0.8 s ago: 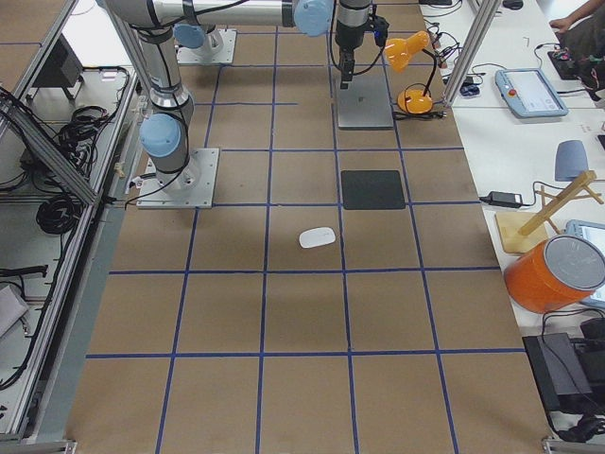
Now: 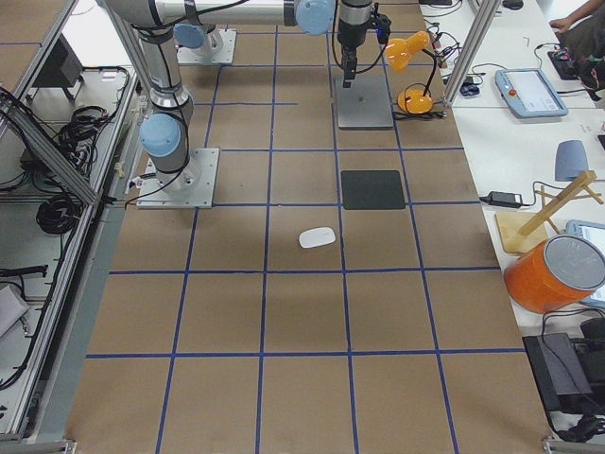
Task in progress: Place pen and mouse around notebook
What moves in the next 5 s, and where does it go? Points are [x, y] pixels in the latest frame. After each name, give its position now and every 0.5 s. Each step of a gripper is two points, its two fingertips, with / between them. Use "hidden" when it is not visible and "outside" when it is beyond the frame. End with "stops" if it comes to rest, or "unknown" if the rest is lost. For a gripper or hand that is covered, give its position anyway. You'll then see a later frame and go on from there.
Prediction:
white computer mouse: [317, 237] [317, 237] [317, 237] [317, 237] [317, 237] [317, 237] [317, 237] [341, 216] [372, 188] [378, 182] [378, 183]
pink pen: hidden hidden [303, 18] [303, 18] [303, 18] [303, 18] [303, 18] [304, 17] [306, 15] [311, 30] [316, 50]
right gripper: [347, 87]/[348, 78] [347, 129]/[348, 118] [348, 171]/[348, 159] [333, 207]/[333, 194] [319, 232]/[320, 219] [319, 239]/[319, 227] [319, 246]/[319, 234] [341, 225]/[341, 214] [371, 196]/[371, 185] [381, 183]/[381, 172] [385, 176]/[384, 165]
left gripper: outside outside outside outside [305, 13]/[305, 5] [305, 16]/[305, 10] [306, 20]/[306, 14] [306, 20]/[306, 15] [308, 18]/[307, 13] [312, 31]/[314, 28] [315, 49]/[320, 48]

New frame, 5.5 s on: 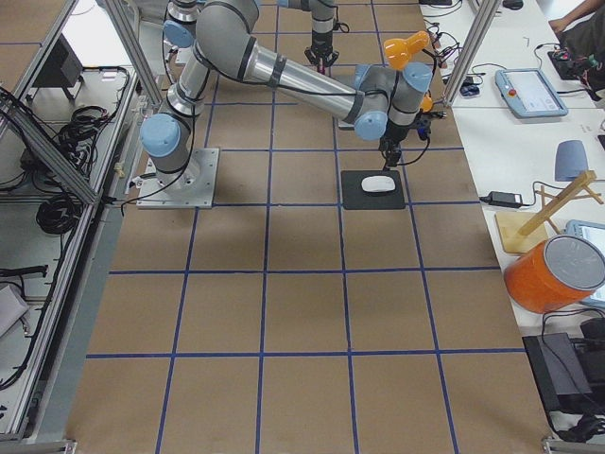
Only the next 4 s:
pink pen: [321, 69] [313, 89] [307, 102] stops
right gripper: [389, 169]/[388, 157] [374, 124]/[374, 113] [362, 90]/[362, 79] [356, 81]/[356, 72] stops
left gripper: [318, 66]/[325, 67] [309, 83]/[318, 84] [303, 91]/[316, 95] [301, 80]/[320, 90] outside outside outside outside outside

